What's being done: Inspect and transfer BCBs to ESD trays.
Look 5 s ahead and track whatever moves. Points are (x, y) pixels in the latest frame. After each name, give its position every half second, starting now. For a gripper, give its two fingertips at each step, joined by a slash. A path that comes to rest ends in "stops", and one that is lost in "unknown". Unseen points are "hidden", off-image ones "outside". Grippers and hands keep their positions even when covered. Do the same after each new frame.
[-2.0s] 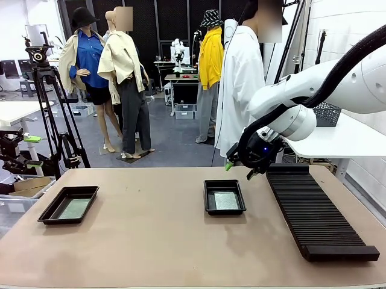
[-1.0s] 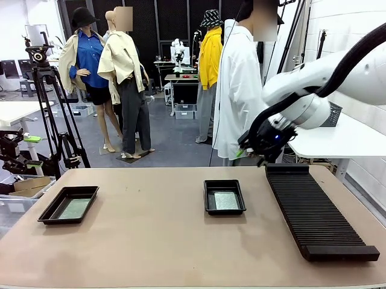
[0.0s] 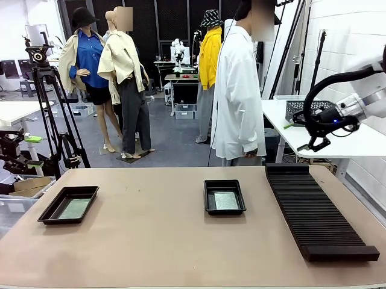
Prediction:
robot's left gripper: (41, 142)/(42, 164) (69, 137)/(66, 159) (102, 134)/(95, 154) (136, 147)/(124, 164) (160, 155)/(144, 169) (180, 160)/(161, 171) (196, 169)/(176, 178) (207, 172)/(186, 181) (216, 182)/(194, 189) (217, 190)/(195, 195) (219, 192)/(197, 196)
robot's right gripper: (296, 150)/(284, 129) (304, 153)/(293, 130) (311, 162)/(303, 139) (313, 166)/(308, 143) stops

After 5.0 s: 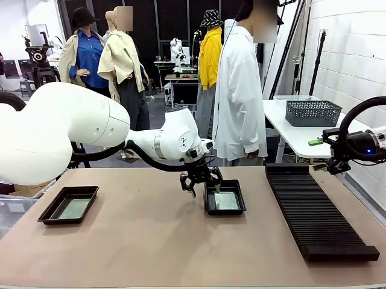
black tray holding a circuit board: (224, 197) (224, 197) (224, 197) (224, 197) (223, 197) (223, 197) (216, 198) (198, 201) (176, 204) (155, 205) (135, 206)
robot's left gripper: (219, 192)/(197, 196) (218, 192)/(196, 196) (217, 193)/(199, 197) (212, 196)/(204, 197) (208, 197)/(207, 197) (208, 197)/(208, 197) (203, 195)/(202, 195) (183, 199)/(183, 199) (161, 200)/(161, 200) (141, 200)/(141, 200) (121, 202)/(121, 202)

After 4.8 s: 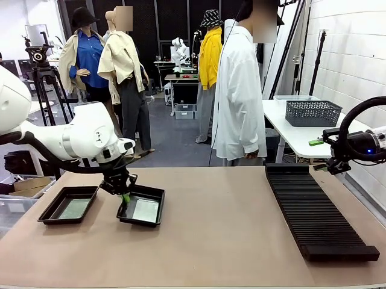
black tray holding a circuit board: (142, 205) (125, 207) (117, 208) stops
robot's left gripper: (129, 201)/(128, 201) (112, 203)/(112, 203) (103, 204)/(103, 204) (104, 206)/(103, 206) (109, 201)/(101, 202) (116, 190)/(96, 192) (117, 191)/(93, 194) (117, 190)/(93, 194) (117, 190)/(93, 194) (117, 187)/(93, 192) (103, 158)/(82, 172)

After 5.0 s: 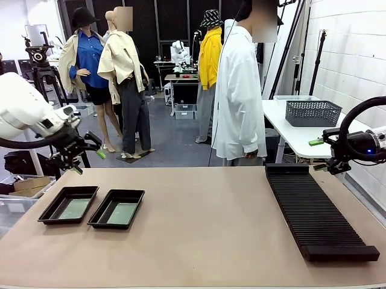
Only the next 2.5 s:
robot's left gripper: (103, 158)/(82, 172) (83, 140)/(70, 161) (68, 139)/(64, 163) (52, 142)/(52, 167) (51, 152)/(49, 177) (50, 153)/(48, 178)

